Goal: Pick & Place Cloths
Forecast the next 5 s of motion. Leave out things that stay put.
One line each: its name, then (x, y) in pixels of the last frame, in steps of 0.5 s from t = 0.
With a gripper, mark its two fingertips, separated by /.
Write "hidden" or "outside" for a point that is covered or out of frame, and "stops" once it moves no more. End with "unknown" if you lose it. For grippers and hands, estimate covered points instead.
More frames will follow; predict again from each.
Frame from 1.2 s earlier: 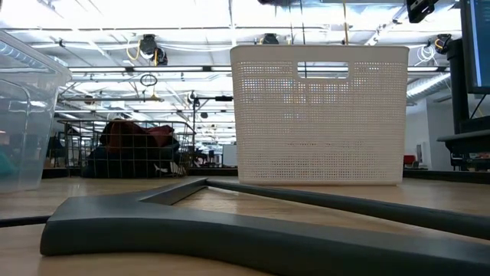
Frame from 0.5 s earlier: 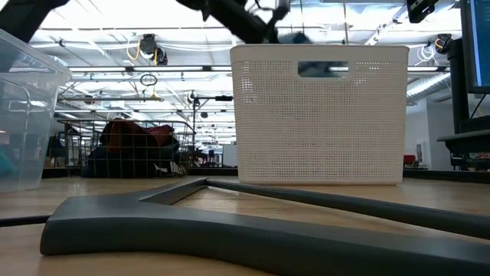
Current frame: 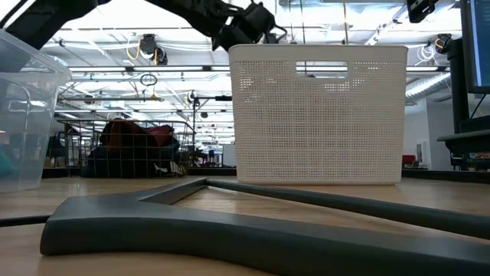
dark blue-gray cloth: (306, 130) (306, 133) (306, 136) (307, 143) stops
robot's left gripper: (287, 99)/(290, 96) (284, 112)/(287, 109) (283, 109)/(298, 96) (271, 44)/(284, 23) outside outside outside (117, 6)/(117, 5) (111, 36)/(110, 35) (116, 67)/(116, 66) (117, 81)/(116, 79)
robot's right gripper: outside outside outside outside outside outside outside (411, 1)/(411, 1) (421, 23)/(421, 23) (418, 25)/(418, 25) (413, 37)/(413, 37)

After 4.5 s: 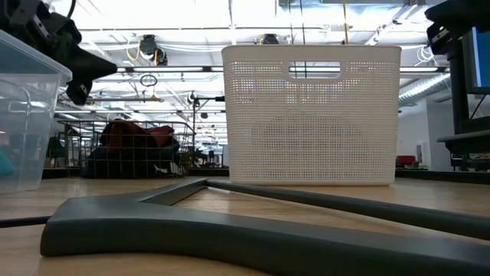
robot's left gripper: (116, 67)/(116, 66) (117, 81)/(116, 79) (120, 64)/(119, 62) (118, 58)/(116, 56) (117, 66)/(116, 64) stops
robot's right gripper: (418, 25)/(418, 25) (413, 37)/(413, 37) (411, 78)/(411, 78) (393, 89)/(393, 89) (393, 91)/(393, 91) (391, 82)/(391, 82) (389, 69)/(389, 69) stops

